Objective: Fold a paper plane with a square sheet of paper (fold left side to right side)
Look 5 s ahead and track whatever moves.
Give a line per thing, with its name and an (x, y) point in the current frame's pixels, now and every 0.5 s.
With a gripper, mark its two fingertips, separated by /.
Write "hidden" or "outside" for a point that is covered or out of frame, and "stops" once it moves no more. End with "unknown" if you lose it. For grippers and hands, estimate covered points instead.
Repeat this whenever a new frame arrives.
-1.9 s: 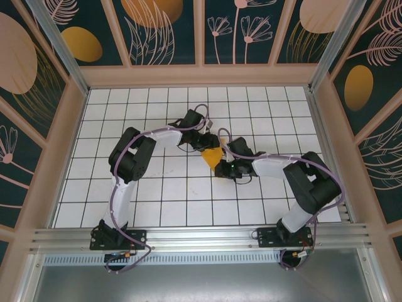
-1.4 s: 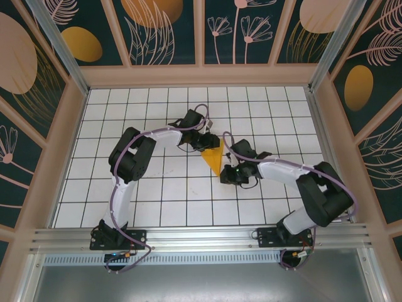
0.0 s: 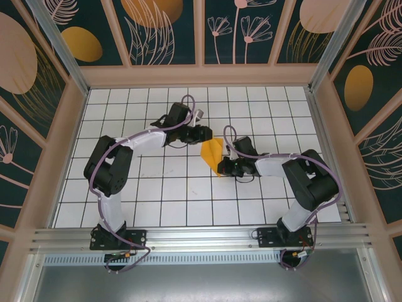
robot's left gripper: (208, 139)/(213, 137) (216, 156)/(219, 155) (216, 160)/(219, 158) (216, 159)/(219, 157) (216, 153)/(219, 151) (212, 140)/(215, 138) (210, 135)/(214, 132) (192, 120)/(198, 117) (198, 137)/(204, 134) (204, 138)/(209, 136) (207, 138)/(212, 136)
robot's right gripper: (219, 171)/(219, 171) (219, 171)/(219, 171) (219, 171)/(219, 171) (219, 171)/(219, 171) (218, 170)/(218, 171) (218, 170)/(218, 170) (217, 170)/(218, 170) (219, 170)/(219, 170) (223, 161)/(224, 161) (217, 164)/(218, 164) (218, 165)/(219, 166)

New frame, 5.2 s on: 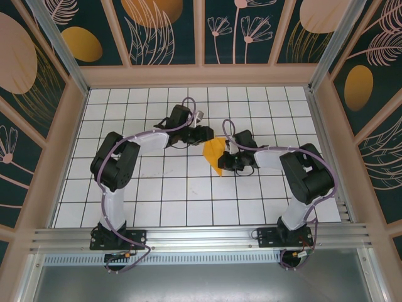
orange folded paper: (216, 153) (216, 153) (216, 153) (217, 152) (217, 152) (216, 151) (216, 151) (218, 148) (221, 135) (224, 120) (226, 121)
robot's left gripper: (209, 139)/(215, 137) (217, 146)/(221, 144) (218, 145)/(223, 144) (216, 140)/(221, 138) (211, 130)/(217, 127) (194, 119)/(201, 116) (211, 142)/(217, 140) (219, 142)/(220, 141) (222, 113)/(223, 113) (225, 110)/(225, 109) (217, 112)/(223, 111)
robot's right gripper: (219, 165)/(219, 166) (219, 166)/(219, 166) (219, 166)/(219, 166) (219, 165)/(220, 165) (219, 165)/(220, 165) (218, 156)/(224, 157) (233, 151)/(242, 154) (236, 154)/(246, 159) (236, 146)/(242, 151) (225, 136)/(228, 138) (229, 137)/(229, 137)

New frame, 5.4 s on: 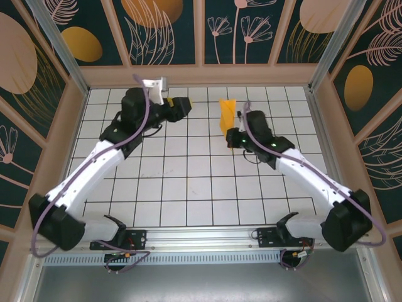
orange folded paper: (228, 121) (224, 133) (219, 146) (216, 157) (216, 157) (216, 159) (217, 161) (218, 160) (218, 162) (216, 165) (213, 165)
robot's left gripper: (179, 100)/(190, 100) (151, 104)/(166, 102) (156, 106)/(170, 105) (174, 123)/(188, 119) (202, 148)/(213, 145) (212, 149)/(213, 148) (212, 153)/(212, 153) (214, 151)/(214, 151) (207, 152)/(212, 150) (202, 145)/(210, 146) (211, 167)/(221, 172)
robot's right gripper: (229, 134)/(230, 134) (226, 156)/(228, 155) (213, 169)/(221, 162) (223, 152)/(243, 149) (239, 148)/(251, 153) (233, 150)/(243, 153) (229, 145)/(236, 147) (223, 147)/(228, 149) (225, 150)/(225, 150) (225, 153)/(225, 153) (220, 153)/(220, 153)

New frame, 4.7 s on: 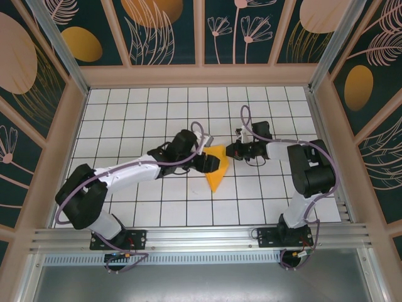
orange folded paper: (215, 165) (212, 165) (212, 164) (212, 163) (212, 163) (211, 162) (211, 162) (212, 162) (213, 162) (212, 157) (212, 152)
robot's left gripper: (210, 160)/(219, 163) (212, 167)/(223, 173) (208, 172)/(218, 179) (205, 174)/(212, 178) (205, 174)/(212, 179) (206, 174)/(215, 180) (207, 176)/(212, 179) (207, 177)/(210, 179) (209, 177)/(210, 178) (211, 167)/(212, 168) (211, 165)/(211, 166)
robot's right gripper: (224, 153)/(224, 153) (219, 151)/(219, 152) (219, 151)/(219, 152) (218, 152)/(219, 152) (219, 152)/(220, 152) (219, 153)/(220, 153) (219, 153)/(220, 153) (219, 153)/(220, 153) (226, 140)/(233, 145) (237, 153)/(244, 158) (229, 155)/(236, 159)

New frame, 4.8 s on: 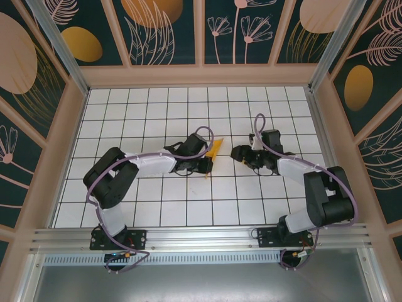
robot's left gripper: (210, 167)/(211, 168) (211, 163)/(211, 163) (206, 164)/(206, 163) (206, 164)/(206, 163) (206, 163)/(207, 162) (205, 163)/(208, 160) (204, 161)/(209, 158) (203, 149)/(209, 147) (206, 148)/(209, 146) (204, 147)/(209, 146) (202, 148)/(206, 146)
robot's right gripper: (231, 154)/(238, 159) (223, 155)/(231, 159) (217, 152)/(224, 156) (213, 147)/(219, 151) stops

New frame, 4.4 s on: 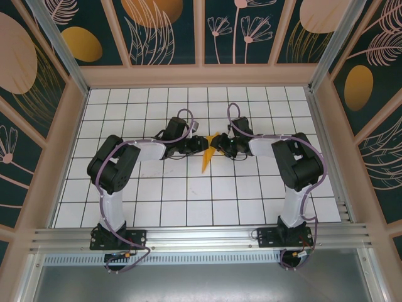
robot's right gripper: (212, 146)/(218, 150) (212, 146)/(218, 150) (212, 146)/(218, 150) (212, 146)/(218, 150) (212, 146)/(218, 150) (211, 146)/(218, 150) (216, 134)/(227, 142) (212, 127)/(224, 136) (208, 126)/(221, 135) stops

